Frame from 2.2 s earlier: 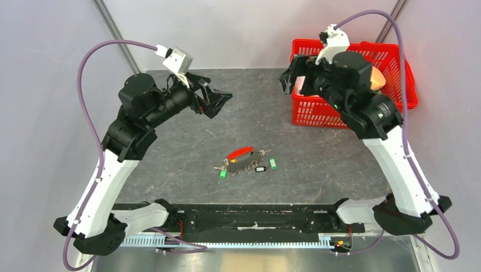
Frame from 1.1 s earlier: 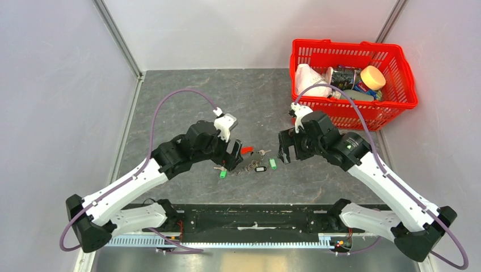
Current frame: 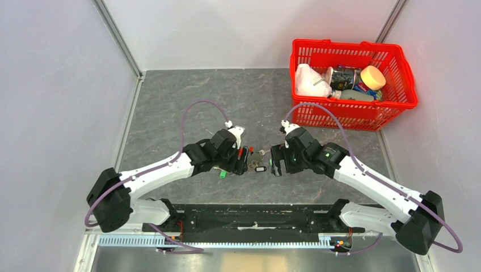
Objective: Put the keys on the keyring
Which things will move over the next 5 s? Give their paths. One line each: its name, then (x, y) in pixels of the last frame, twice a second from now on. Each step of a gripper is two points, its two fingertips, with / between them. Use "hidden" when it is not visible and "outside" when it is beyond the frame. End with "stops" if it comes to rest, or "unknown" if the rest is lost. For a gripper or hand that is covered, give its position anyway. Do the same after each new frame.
red-handled keyring with keys: (243, 162) (243, 162) (243, 162) (243, 162) (243, 162) (244, 162) (244, 163) (245, 166) (245, 171) (250, 175) (254, 188)
robot's left gripper: (232, 163)/(246, 169) (243, 163)/(250, 165) (245, 162)/(251, 163) (244, 163)/(249, 163) (245, 166)/(248, 166) (248, 166)/(249, 166) (247, 167)/(247, 167) (244, 159)/(244, 159) (243, 159)/(243, 159) (242, 164)/(242, 164) (249, 185)/(249, 185)
robot's right gripper: (272, 171)/(291, 166) (274, 175)/(292, 170) (275, 176)/(293, 171) (275, 177)/(293, 172) (274, 177)/(292, 173) (274, 178)/(292, 174) (274, 177)/(292, 173) (272, 174)/(289, 169) (270, 164)/(286, 156) (277, 159)/(294, 153) (276, 156)/(292, 152)

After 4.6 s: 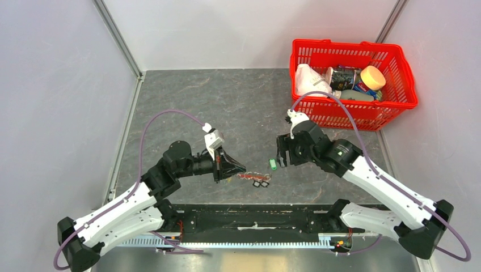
red-handled keyring with keys: (252, 178) (255, 191) (255, 194) (253, 192) (251, 192) (251, 192) (251, 192) (251, 192) (252, 194) (256, 199) (260, 202)
robot's left gripper: (246, 168)/(246, 168) (250, 188)/(250, 188) (247, 182)/(247, 182) (242, 182)/(242, 182) (240, 183)/(240, 183) (240, 183)/(240, 183) (240, 183)/(240, 183) (240, 183)/(240, 183) (240, 183)/(240, 183) (247, 189)/(247, 189) (249, 189)/(249, 189)
robot's right gripper: (277, 159)/(294, 154) (275, 157)/(290, 153) (266, 160)/(280, 154) (263, 162)/(274, 156) (268, 164)/(275, 159) (267, 159)/(273, 155) (268, 158)/(272, 155) (271, 157)/(272, 157) (272, 153)/(272, 153) (272, 141)/(272, 141) (275, 163)/(275, 163)

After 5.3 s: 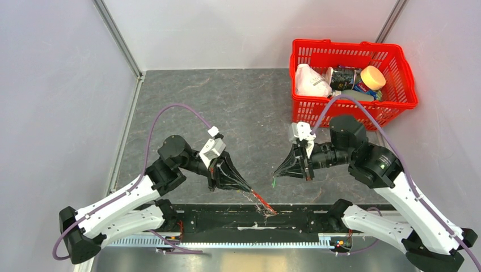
red-handled keyring with keys: (261, 202) (263, 198) (265, 194) (265, 191) (264, 190) (264, 190) (264, 190) (264, 190) (263, 190) (261, 192) (260, 194)
key with green tag: (274, 181) (269, 181) (264, 181) (261, 180) (261, 179) (261, 179) (262, 180) (261, 180) (260, 181) stops
robot's left gripper: (251, 189)/(251, 189) (254, 186)/(254, 186) (257, 181)/(257, 181) (257, 179)/(257, 179) stops
robot's right gripper: (274, 173)/(274, 173) (269, 175)/(269, 175) (262, 176)/(262, 176) (261, 177)/(261, 177) (259, 176)/(259, 176) (259, 175)/(259, 175) (261, 176)/(261, 176) (260, 177)/(260, 177) (259, 178)/(259, 178) stops

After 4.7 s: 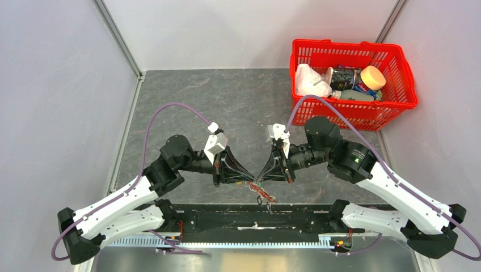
red-handled keyring with keys: (260, 192) (260, 196) (259, 201) stops
key with green tag: (259, 183) (260, 186) (259, 190) stops
robot's left gripper: (254, 178)/(254, 178) (253, 180)/(253, 180) (252, 187)/(252, 187) (254, 189)/(254, 189) (254, 189)/(254, 189) (255, 187)/(255, 187) stops
robot's right gripper: (257, 179)/(257, 179) (255, 182)/(255, 182) (257, 187)/(257, 187) stops

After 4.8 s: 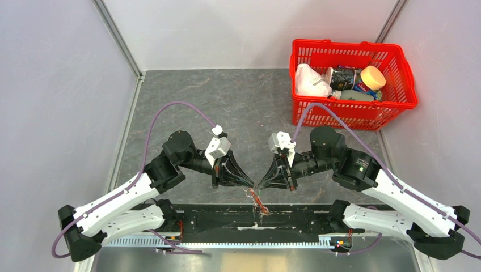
red-handled keyring with keys: (258, 202) (256, 203) (254, 203) (253, 203) (252, 203) (249, 202) (245, 201) (246, 199) (249, 197) (252, 198) (249, 205)
robot's left gripper: (253, 184)/(253, 184) (253, 184)/(253, 184) (253, 185)/(253, 185) (252, 185)/(252, 185) (251, 185)/(251, 185) (251, 184)/(251, 184) (251, 181)/(251, 181) (251, 179)/(251, 179) (252, 177)/(252, 177) (253, 176)/(253, 176) (251, 173)/(251, 173)
robot's right gripper: (258, 187)/(258, 187) (257, 186)/(257, 186) (254, 187)/(254, 187) (252, 186)/(252, 186) (252, 187)/(252, 187) (250, 186)/(250, 186) (248, 186)/(248, 186) (248, 184)/(248, 184) (251, 182)/(251, 182) (251, 181)/(251, 181) (254, 179)/(254, 179)

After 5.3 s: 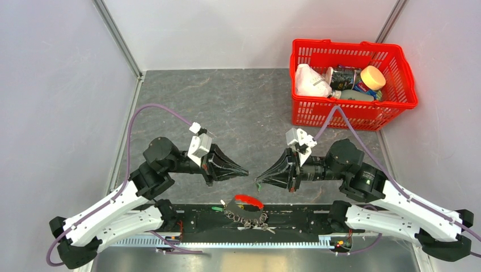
key with green tag: (258, 184) (256, 182) (257, 169) (271, 161) hidden hidden hidden (284, 150) stops
robot's left gripper: (248, 172)/(248, 172) (248, 171)/(248, 171) (240, 150)/(241, 156) (227, 144)/(232, 152) (230, 146)/(236, 154) (227, 146)/(236, 158) (216, 143)/(227, 155) (219, 144)/(230, 155) (220, 145)/(232, 156) (214, 144)/(226, 153) (206, 141)/(218, 150)
robot's right gripper: (255, 179)/(255, 179) (253, 177)/(253, 177) (255, 164)/(255, 164) (270, 154)/(270, 154) (273, 157)/(278, 156) (257, 157)/(272, 150) (251, 191)/(262, 180) (250, 217)/(259, 207) (242, 219)/(247, 211) (235, 216)/(240, 209) (228, 214)/(233, 207)

